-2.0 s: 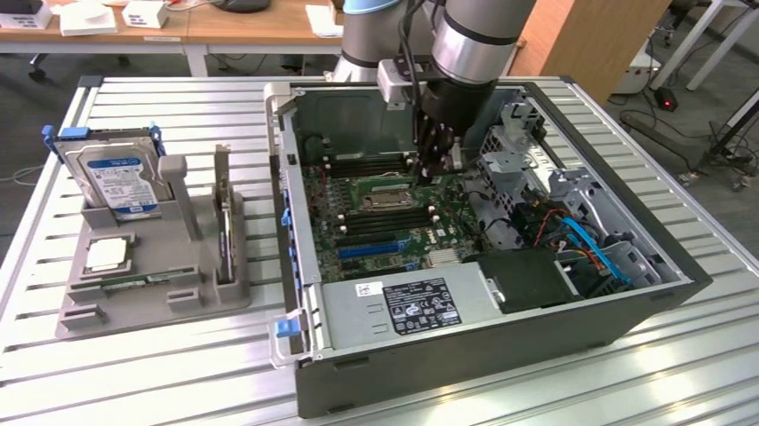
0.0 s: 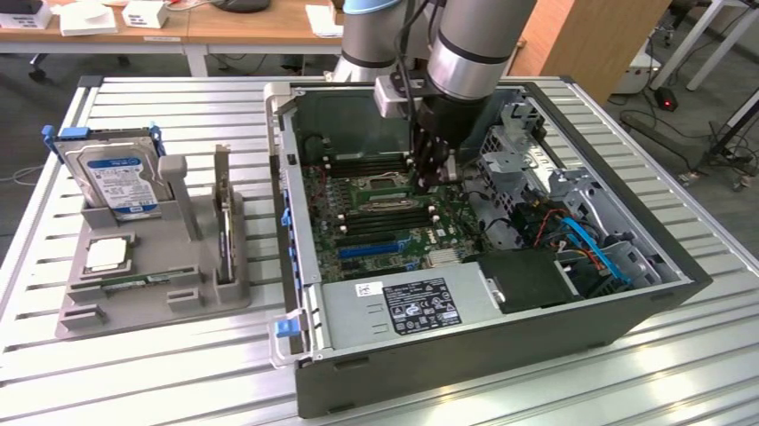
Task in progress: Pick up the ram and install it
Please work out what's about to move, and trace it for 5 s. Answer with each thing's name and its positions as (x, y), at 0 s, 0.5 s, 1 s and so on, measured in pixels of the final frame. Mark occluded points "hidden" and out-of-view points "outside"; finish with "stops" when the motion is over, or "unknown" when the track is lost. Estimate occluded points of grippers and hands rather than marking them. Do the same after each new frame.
green RAM stick: (401, 193) (400, 195) (398, 197) (397, 199) (396, 201) stops

